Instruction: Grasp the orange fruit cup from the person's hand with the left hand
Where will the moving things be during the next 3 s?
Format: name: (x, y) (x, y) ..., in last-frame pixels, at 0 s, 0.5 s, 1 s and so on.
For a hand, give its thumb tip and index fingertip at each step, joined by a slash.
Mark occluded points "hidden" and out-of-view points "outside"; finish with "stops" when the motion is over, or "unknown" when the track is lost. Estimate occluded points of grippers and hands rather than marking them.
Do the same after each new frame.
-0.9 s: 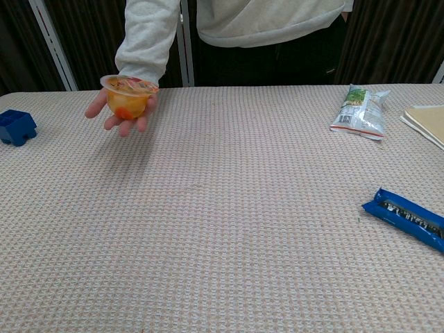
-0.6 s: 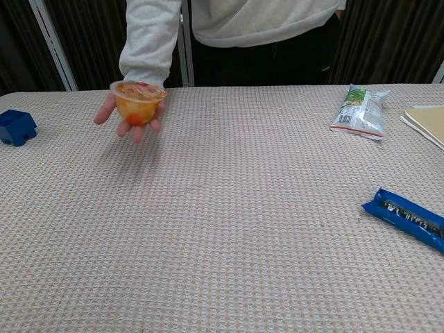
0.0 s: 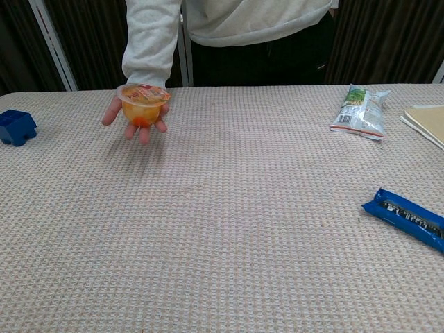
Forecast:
human hand: (105, 123)/(128, 137) (101, 124)/(125, 140) (99, 126)/(121, 142) (100, 125)/(123, 141) (103, 128)/(125, 148) (104, 130)/(130, 147) (100, 128)/(123, 149)
five-fingered robot hand: outside (17, 135)/(49, 60) (116, 110)/(136, 56) (128, 121)/(145, 75) (138, 128)/(151, 93) (146, 119)/(157, 82) (137, 119)/(153, 75)

